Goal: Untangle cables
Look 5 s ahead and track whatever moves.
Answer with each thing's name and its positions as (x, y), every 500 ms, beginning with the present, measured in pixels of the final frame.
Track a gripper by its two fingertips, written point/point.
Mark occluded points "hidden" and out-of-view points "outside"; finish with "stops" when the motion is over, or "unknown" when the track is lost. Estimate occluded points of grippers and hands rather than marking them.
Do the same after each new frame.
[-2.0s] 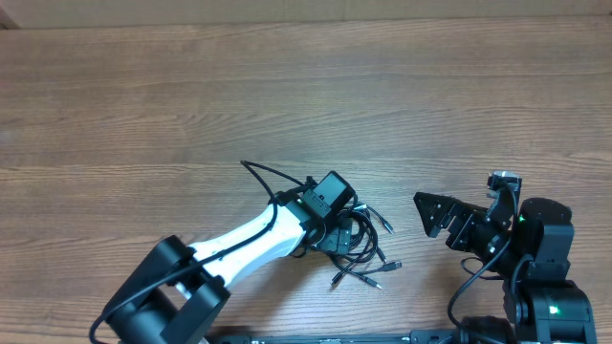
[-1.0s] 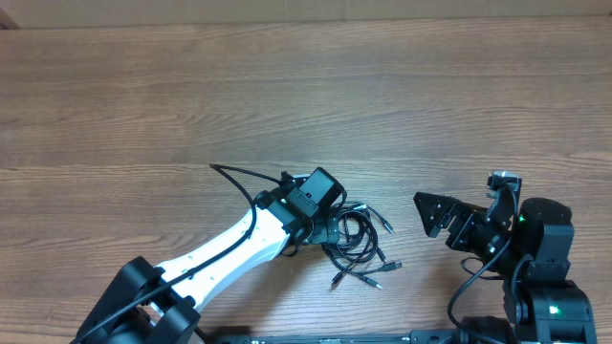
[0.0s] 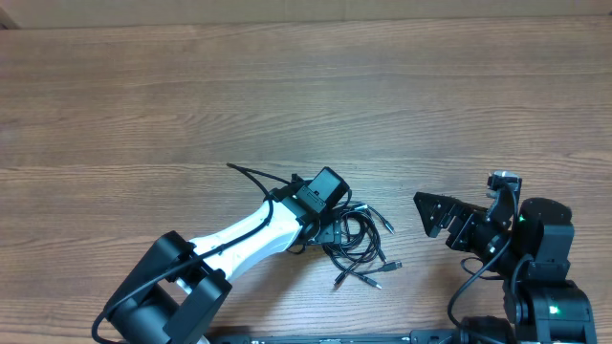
tangled black cable bundle: (356, 241) (354, 240) (348, 241) (348, 226) (364, 212) (395, 204) (415, 208) (409, 209) (388, 208) (347, 208) (323, 242)
robot's left gripper: (295, 234)/(331, 232) (306, 232)/(327, 231) (319, 231)/(319, 231) (325, 197)/(325, 197) (337, 189)/(338, 189) (376, 185)/(376, 185) (395, 219)/(395, 220) (382, 218)/(383, 218) (360, 198)/(360, 198) (348, 190)/(348, 190) (348, 188)/(348, 189)
robot's right gripper: (418, 197)/(453, 206) (418, 197)/(453, 206) (418, 197)/(453, 206) (404, 201)/(436, 198) (391, 220)/(409, 200) (396, 213)/(422, 204) (421, 200)/(457, 213) (433, 207)/(472, 225) (445, 209)/(486, 232) (425, 198)/(461, 212) (402, 205)/(431, 205)

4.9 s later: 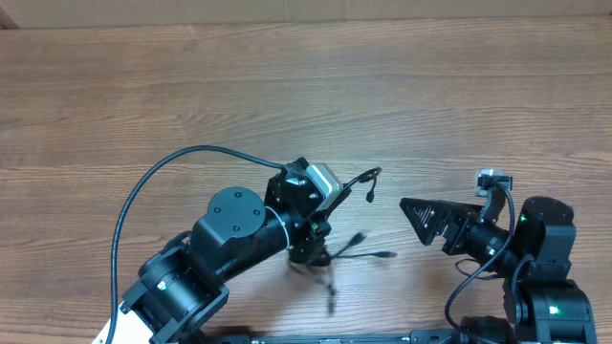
tangled black cable bundle: (320, 247) (332, 225) (360, 217) (391, 220) (396, 231) (401, 242) (393, 241) (397, 225) (402, 214) (402, 212) (404, 207)
robot's left gripper: (347, 189)/(348, 189) (349, 174)/(349, 174) (381, 150)/(381, 150) (426, 157)/(426, 157) (433, 161)/(433, 162) (448, 180)/(448, 180) (408, 148)/(414, 155) (369, 190)/(381, 198) (358, 201)/(375, 216) (353, 203)/(375, 220) (375, 218)/(382, 224)
robot's right gripper: (403, 203)/(433, 204) (399, 208)/(428, 205) (387, 238)/(404, 201) (388, 237)/(405, 192) (391, 235)/(397, 208) (393, 224)/(394, 224) (394, 221)/(395, 221) (406, 191)/(406, 191) (409, 172)/(409, 172) stops

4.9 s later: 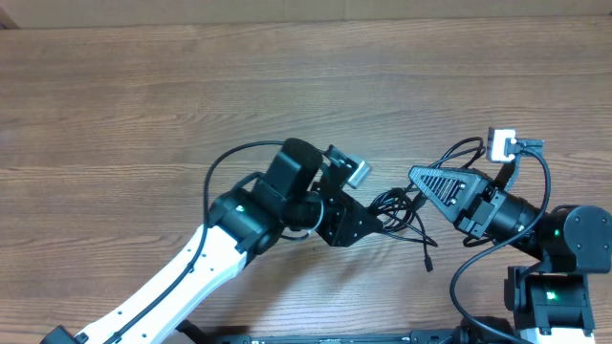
tangled black cable bundle: (404, 207) (404, 206) (395, 196) (384, 188) (376, 187) (368, 188) (359, 189) (362, 204) (368, 224) (379, 244) (380, 244)
robot's left gripper: (367, 214)/(381, 225) (381, 221)/(381, 221) (370, 208)/(370, 208) (360, 201)/(360, 201) (348, 193)/(348, 193) (339, 194)/(339, 194) (337, 193)/(337, 194) (329, 200)/(329, 200) (342, 235)/(342, 235) (351, 249)/(351, 249) (363, 212)/(362, 245)
robot's right gripper: (411, 170)/(411, 170) (411, 171)/(411, 171) (403, 162)/(403, 162) (401, 161)/(401, 161) (399, 166)/(399, 166) (405, 177)/(405, 177) (407, 180)/(426, 190) (405, 194)/(429, 188) (392, 237)/(406, 201) (395, 267)/(395, 234) (395, 252)/(395, 252)

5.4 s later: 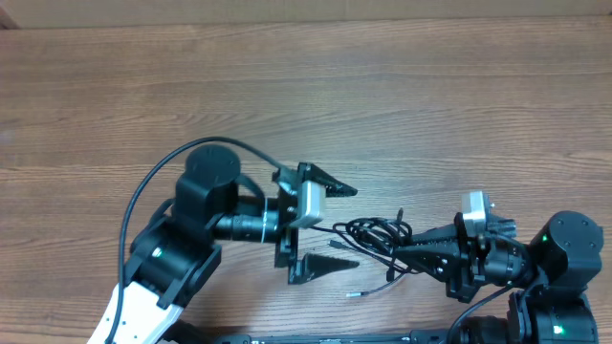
tangled black cable bundle: (378, 240) (379, 235) (379, 237) (382, 238) (385, 241) (383, 236) (388, 225) (394, 225) (393, 219) (390, 210) (394, 199)
robot's left gripper: (355, 196)/(358, 263) (347, 181)/(356, 253) (347, 166)/(361, 233) (389, 186)/(394, 233) (391, 213)/(391, 213) (385, 197)/(386, 197) (390, 189)/(390, 189) (397, 190)/(397, 190) (400, 197)/(402, 209) (383, 166)/(395, 230) (335, 150)/(342, 206)
robot's right gripper: (394, 245)/(394, 244) (395, 238)/(395, 238) (393, 243)/(393, 243) (394, 241)/(394, 241) (394, 238)/(394, 237) (391, 246)/(400, 219) (389, 246)/(406, 208) (391, 241)/(409, 208) (400, 224)/(401, 224) (401, 215)/(401, 215) (405, 205)/(405, 205)

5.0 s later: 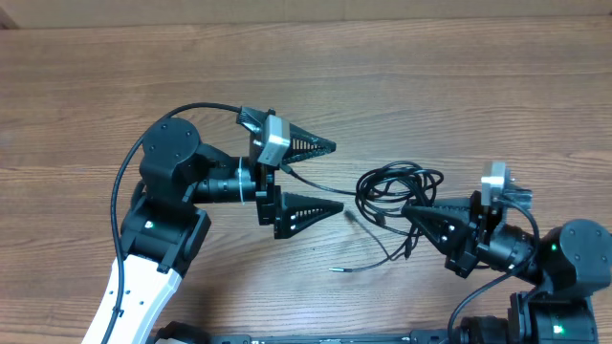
tangled black cable bundle: (394, 199) (415, 173) (439, 147) (439, 148) (434, 155) (414, 160) (369, 161) (378, 189) (388, 209) stops
robot's left gripper: (335, 150)/(342, 206) (360, 170)/(370, 214) (390, 160)/(411, 185) (411, 143)/(428, 156) (419, 143)/(424, 146) (414, 142)/(414, 142) (363, 149)/(363, 149) (373, 181)/(373, 181) (392, 207)/(392, 207) (393, 214)/(393, 214) (391, 218)/(391, 218)
robot's right gripper: (405, 205)/(405, 205) (432, 165)/(432, 165) (448, 151)/(448, 151) (438, 160)/(438, 160) (433, 166)/(433, 165) (421, 180)/(428, 167) (414, 188)/(429, 166) (423, 172)/(440, 159) (428, 166)/(447, 156) (441, 170)/(464, 184) (436, 192)/(462, 217)

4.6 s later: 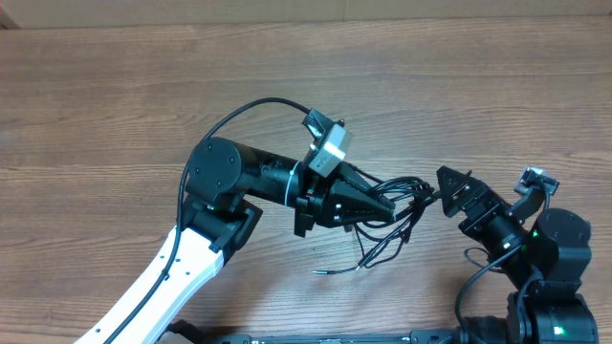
tangled black cable bundle: (390, 210) (386, 208) (381, 206) (374, 196) (373, 198) (374, 200) (374, 204) (375, 205) (372, 202) (356, 189) (333, 172)
robot's left gripper: (393, 214)/(392, 214) (390, 217)/(389, 217) (379, 203)/(379, 203) (372, 193)/(372, 193) (369, 189)/(369, 189) (371, 197)/(371, 197) (371, 196)/(371, 196) (374, 197)/(374, 197) (384, 207)/(384, 208) (344, 161)/(344, 162) (326, 152)/(326, 152)
robot's right gripper: (442, 172)/(466, 189) (434, 197)/(461, 224) (421, 201)/(452, 216) (396, 219)/(421, 198) (395, 219)/(423, 184) (403, 211)/(404, 209) (394, 256)/(396, 230) (395, 256)/(397, 230) (397, 239)/(397, 239) (397, 229)/(397, 229) (411, 215)/(411, 215)

